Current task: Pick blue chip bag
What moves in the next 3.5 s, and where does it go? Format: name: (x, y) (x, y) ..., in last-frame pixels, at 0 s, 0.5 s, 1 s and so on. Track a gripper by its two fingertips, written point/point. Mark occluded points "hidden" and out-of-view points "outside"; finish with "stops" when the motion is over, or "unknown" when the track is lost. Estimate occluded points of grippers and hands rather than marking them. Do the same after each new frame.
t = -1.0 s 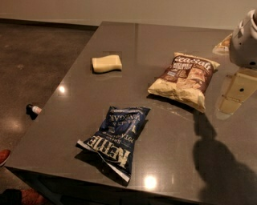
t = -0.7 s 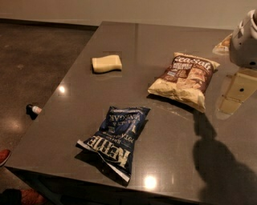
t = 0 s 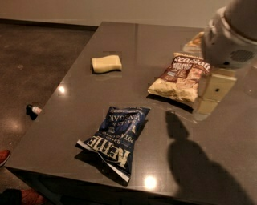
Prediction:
blue chip bag: (116, 138) (116, 138) (116, 138) (116, 138) (116, 138) (116, 138) (118, 123) (118, 110)
robot gripper: (198, 119)/(185, 50) (175, 123)/(159, 57) (152, 136)/(133, 76) (143, 147)/(123, 90) (135, 153)/(116, 101) (128, 142)/(120, 117) (129, 123)/(123, 101) (131, 109)/(125, 88)

